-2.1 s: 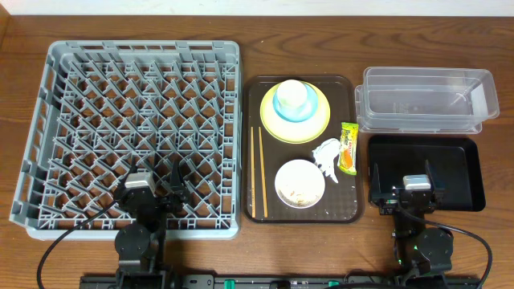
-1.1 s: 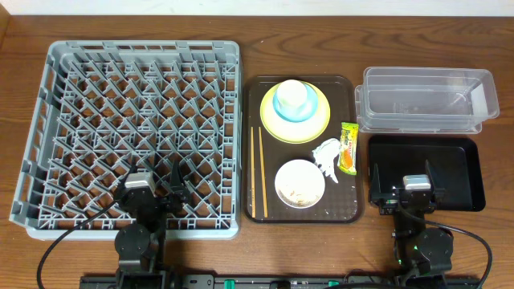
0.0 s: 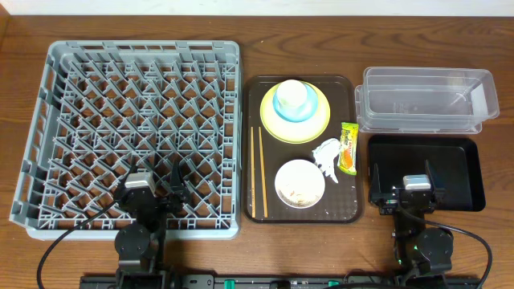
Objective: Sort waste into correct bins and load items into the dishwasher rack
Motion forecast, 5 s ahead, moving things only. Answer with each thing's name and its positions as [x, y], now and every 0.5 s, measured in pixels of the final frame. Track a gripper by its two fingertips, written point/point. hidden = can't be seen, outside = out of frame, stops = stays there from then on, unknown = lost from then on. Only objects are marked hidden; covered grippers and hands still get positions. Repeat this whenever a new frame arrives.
robot's left gripper: [137, 166]/[175, 162] [137, 166]/[175, 162] [137, 166]/[175, 162] [137, 166]/[175, 162] [137, 166]/[175, 162] [137, 158]/[178, 158] [141, 155]/[182, 152] [178, 149]/[210, 151] [184, 158]/[209, 158] [215, 151]/[240, 151] [300, 165]/[318, 170]

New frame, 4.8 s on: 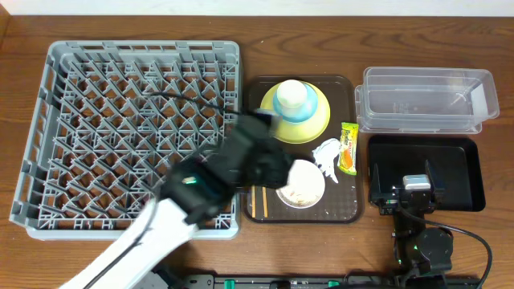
white bowl with food scraps: [300, 184] [300, 184] [300, 184] [300, 184] [300, 184] [300, 184] [306, 186] [314, 189] [320, 190] stops
robot's left gripper: [271, 154]/[293, 159] [301, 181]/[316, 186] [281, 173]/[296, 178] [249, 157]/[265, 159] [252, 160]/[261, 160] [254, 162]/[260, 161] [265, 170]/[268, 170] [289, 178]/[293, 179] [272, 171]/[277, 172] [261, 165]/[266, 165] [261, 168]/[265, 168]

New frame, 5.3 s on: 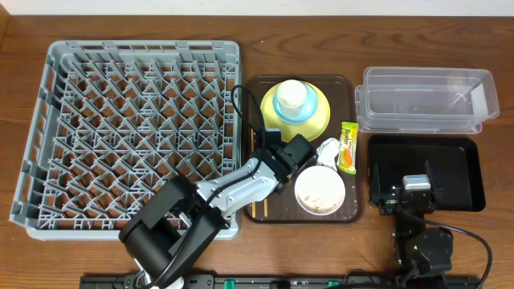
wooden chopstick: [263, 172] [266, 172] [264, 171] [251, 155] [224, 140] [220, 159] [220, 164] stops
robot's left gripper: [262, 166]/[267, 166] [264, 166]/[268, 166] [264, 168]/[265, 168] [256, 145]/[258, 146] [221, 135]/[221, 135] [216, 136]/[228, 136] [214, 137]/[231, 137] [225, 152]/[242, 151] [248, 171]/[263, 172] [253, 173]/[267, 175] [253, 170]/[266, 172]

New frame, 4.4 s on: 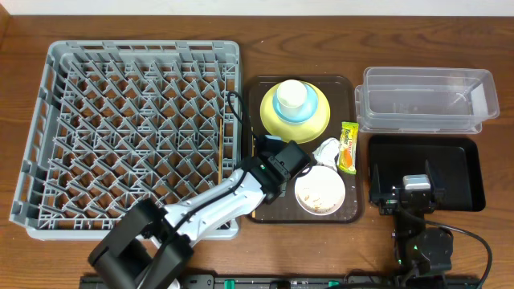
wooden chopstick: [252, 172] [252, 172] [253, 172] [259, 170] [264, 170] [274, 169] [270, 167] [252, 158] [235, 148] [222, 144] [222, 161]
white cup: [292, 96] [292, 96] [292, 96] [292, 96] [292, 96] [295, 96] [306, 92] stops
light blue bowl: [295, 102] [295, 102] [295, 102] [295, 102] [295, 102] [298, 101] [312, 97] stops
yellow plate: [295, 112] [295, 112] [295, 112] [295, 112] [295, 112] [298, 111] [312, 107] stops
robot's left gripper: [255, 174]/[269, 176] [253, 169]/[267, 171] [253, 170]/[265, 171] [258, 169]/[269, 170] [263, 170]/[274, 171] [270, 169]/[276, 169] [271, 171]/[272, 171] [260, 147]/[261, 147] [228, 146]/[229, 146] [221, 144]/[224, 144] [216, 144]/[231, 144]

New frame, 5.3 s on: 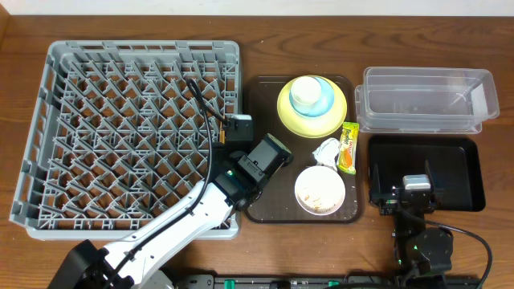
robot's left gripper: [218, 144]/[232, 144] [227, 152]/[241, 153] [258, 97]/[274, 96] [300, 84]/[308, 83] [327, 84]/[335, 86] [319, 92]/[326, 94] [319, 94]/[322, 95] [318, 94]/[322, 95] [318, 94]/[322, 95] [315, 99]/[319, 100] [314, 93]/[315, 94]

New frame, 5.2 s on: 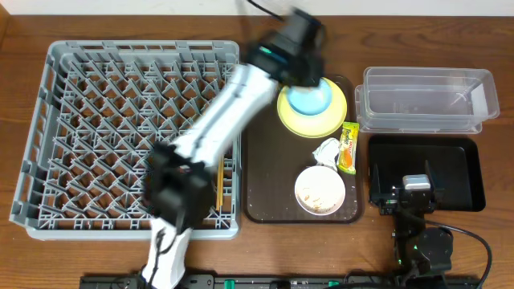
white cup: hidden [243, 43] [242, 63] [234, 68] [227, 73] [219, 81] [215, 84] hidden [215, 84] stops
robot's left gripper: [313, 73]/[314, 73] [242, 31]/[243, 31] [235, 51]/[235, 50] [227, 61]/[227, 59] [211, 66]/[214, 62] [188, 64]/[199, 56] [161, 48]/[182, 43] [232, 75]/[258, 77] [303, 92]/[324, 100] [324, 106]/[342, 115] [325, 98]/[340, 105]

